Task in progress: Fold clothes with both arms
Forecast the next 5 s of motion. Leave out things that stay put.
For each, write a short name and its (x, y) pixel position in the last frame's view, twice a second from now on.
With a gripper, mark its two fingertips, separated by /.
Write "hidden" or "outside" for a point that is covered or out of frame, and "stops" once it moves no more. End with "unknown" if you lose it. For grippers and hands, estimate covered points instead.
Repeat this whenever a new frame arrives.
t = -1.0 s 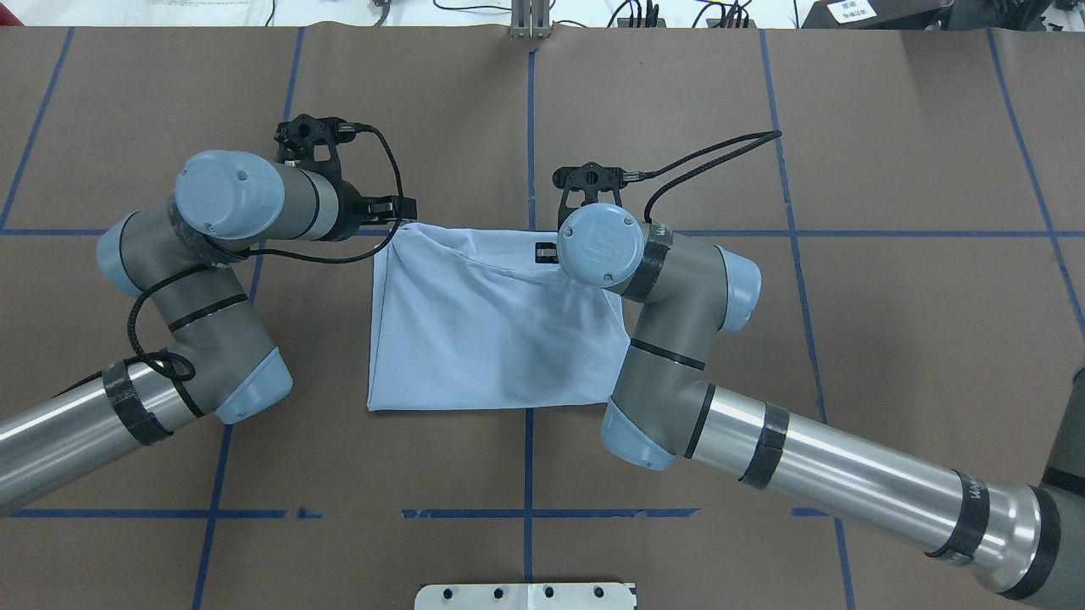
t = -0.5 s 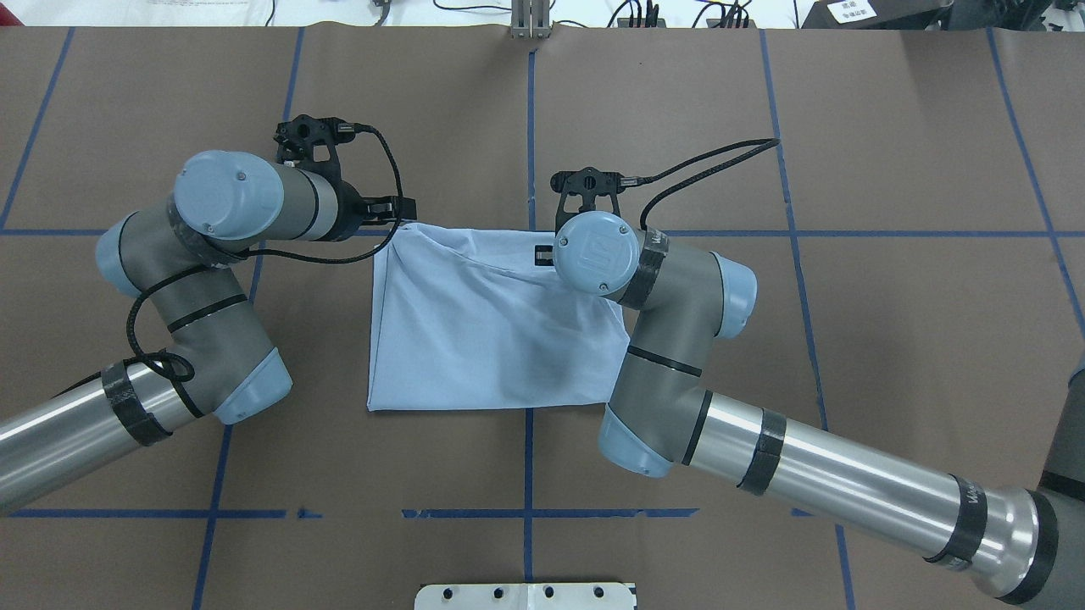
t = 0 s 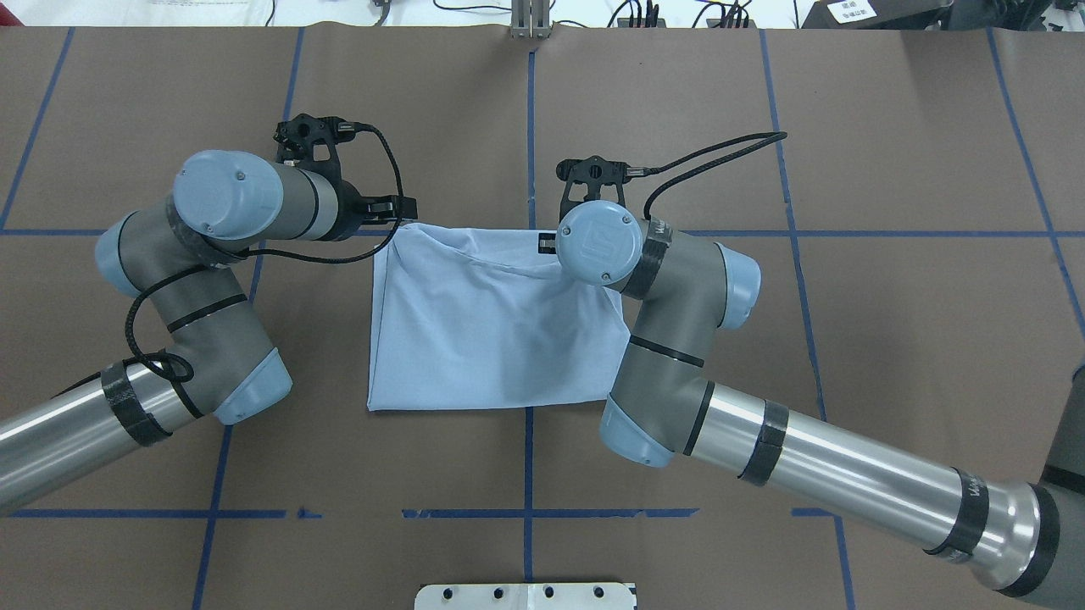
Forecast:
robot's left gripper: (352, 218)/(409, 214) (349, 219)/(407, 215) (331, 229)/(390, 227) (176, 195)/(242, 212) outside outside outside outside outside stops
robot's right gripper: (587, 241)/(588, 241) (598, 225)/(601, 225) (611, 192)/(657, 192) (788, 160)/(853, 150) (1083, 184)/outside outside outside stops

